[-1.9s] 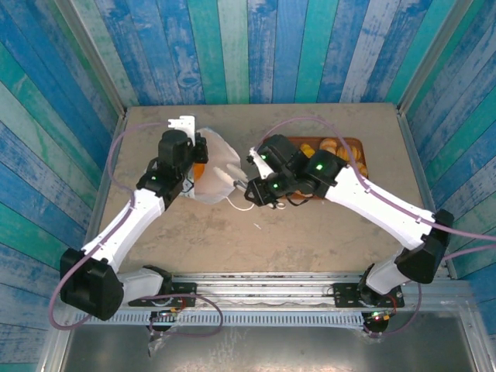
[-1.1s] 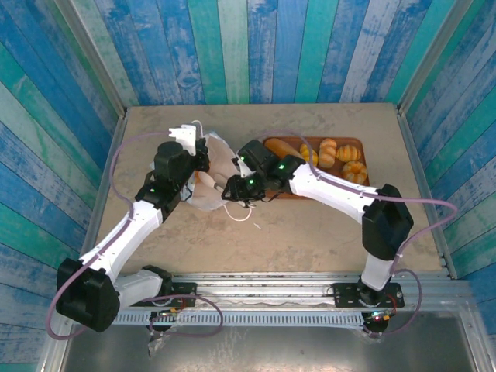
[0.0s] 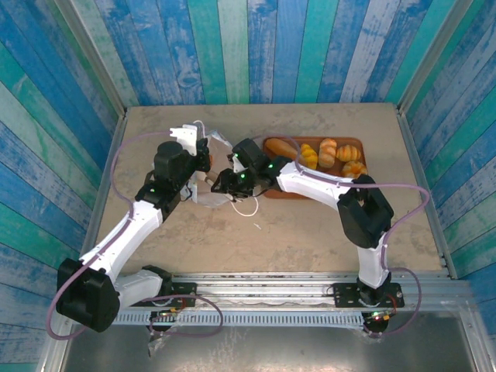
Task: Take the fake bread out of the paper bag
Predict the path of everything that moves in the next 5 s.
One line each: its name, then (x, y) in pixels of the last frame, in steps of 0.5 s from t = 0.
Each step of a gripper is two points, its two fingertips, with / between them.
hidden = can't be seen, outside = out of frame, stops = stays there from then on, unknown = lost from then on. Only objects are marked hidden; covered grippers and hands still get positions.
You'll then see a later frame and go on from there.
white paper bag: (195, 167) (194, 163) (195, 162) (197, 161) (199, 160) (200, 160) (201, 158) (203, 157) (197, 159) (196, 157) (201, 147)
orange oval bread loaf: (198, 164) hidden hidden hidden (217, 155) (240, 141) (263, 128) (288, 119) (299, 108) (289, 117) (267, 144)
metal tongs: (214, 184) (210, 181) (222, 180) (234, 180) (248, 179) (271, 173) (294, 167) (315, 162) (325, 153) (316, 155) (295, 169)
robot's left gripper: (207, 140)/(207, 140) (207, 141)/(207, 141) (206, 140)/(206, 140) (199, 139)/(199, 139) (195, 134)/(195, 134) (194, 132)/(194, 132) (192, 130)/(192, 130) (191, 127)/(191, 127) (184, 130)/(184, 130) (176, 127)/(176, 127) (172, 123)/(172, 123)
robot's right gripper: (213, 190)/(225, 193) (211, 185)/(222, 189) (215, 186)/(222, 187) (227, 182)/(234, 183) (244, 188)/(251, 188) (267, 182)/(275, 181) (292, 175)/(300, 173) (313, 173)/(322, 171) (326, 162)/(335, 159) (315, 165)/(324, 160) (297, 179)/(304, 171)

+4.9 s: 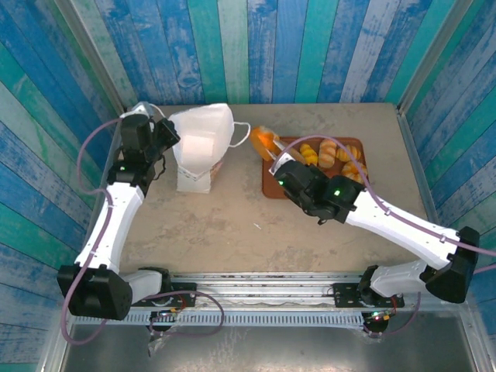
orange oval bread loaf: (265, 143) (274, 145) (281, 152) hidden hidden hidden (273, 169) (273, 173) (273, 175) (272, 176) (266, 164)
metal tongs: (294, 169) (298, 170) (292, 172) (290, 178) (288, 184) (286, 184) (285, 181) (288, 180) (290, 182) (290, 182) (286, 178)
robot's right gripper: (297, 178)/(305, 170) (302, 178)/(309, 170) (302, 183)/(308, 177) (300, 204)/(308, 197) (294, 202)/(303, 196) (293, 198)/(304, 191) (282, 191)/(295, 184) (286, 188)/(300, 181) (288, 189)/(301, 183) (289, 191)/(299, 186) (285, 184)/(294, 178)

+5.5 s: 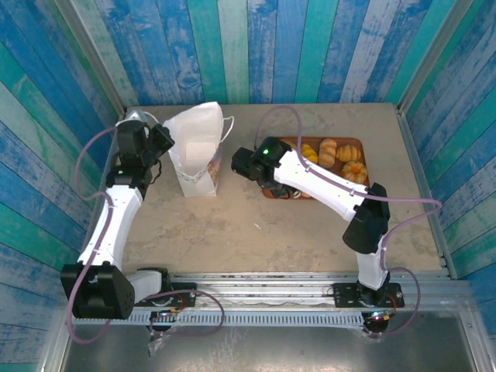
orange oval bread loaf: hidden (279, 165) (274, 172) (270, 177) hidden (306, 144) (318, 149) (311, 158) stops
metal tongs: (286, 178) (285, 181) (282, 187) (280, 190) (281, 184) (313, 166) (318, 166) (317, 175) (315, 175) (313, 175) (311, 179)
robot's right gripper: (293, 182)/(301, 177) (286, 188)/(293, 182) (279, 201)/(287, 191) (279, 203)/(286, 195) (283, 189)/(290, 182) (316, 173)/(324, 168) (321, 176)/(328, 169) (314, 190)/(323, 180) (310, 192)/(321, 182) (310, 185)/(318, 179) (306, 188)/(315, 184)

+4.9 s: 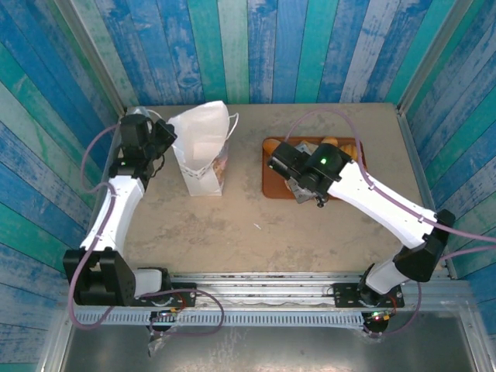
metal tongs: (313, 177) (295, 192) (285, 203) (275, 211) (263, 219) (261, 222) (259, 224) stops
robot's left gripper: (172, 127)/(172, 127) (175, 124)/(175, 123) (173, 130)/(183, 114) (161, 131)/(175, 113) (146, 148)/(163, 131) (144, 156)/(163, 139) (147, 160)/(166, 143) (146, 160)/(166, 144) (128, 168)/(150, 151) (130, 191)/(151, 175) (134, 197)/(156, 183)
robot's right gripper: (307, 186)/(316, 181) (287, 201)/(297, 198) (276, 212)/(285, 210) (266, 220)/(275, 218) (253, 228)/(264, 223) (256, 235)/(268, 229) (255, 236)/(268, 228) (250, 234)/(275, 221) (272, 201)/(302, 195) (341, 182)/(374, 191) (370, 180)/(400, 192)

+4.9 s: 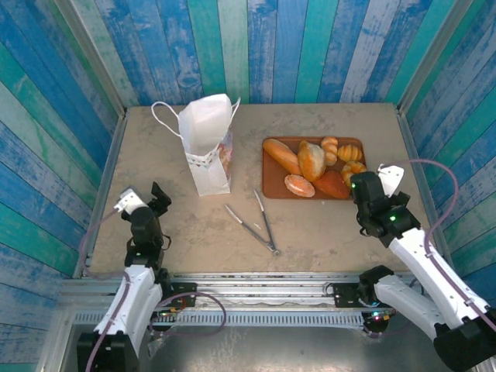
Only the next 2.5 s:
robot's left gripper: (133, 199)/(154, 184) (141, 186)/(166, 179) (152, 178)/(178, 175) (153, 165)/(178, 162) stops
robot's right gripper: (366, 180)/(398, 193) (370, 176)/(400, 188) (365, 177)/(394, 187) (354, 172)/(383, 178) (343, 170)/(371, 172) (341, 167)/(369, 167)

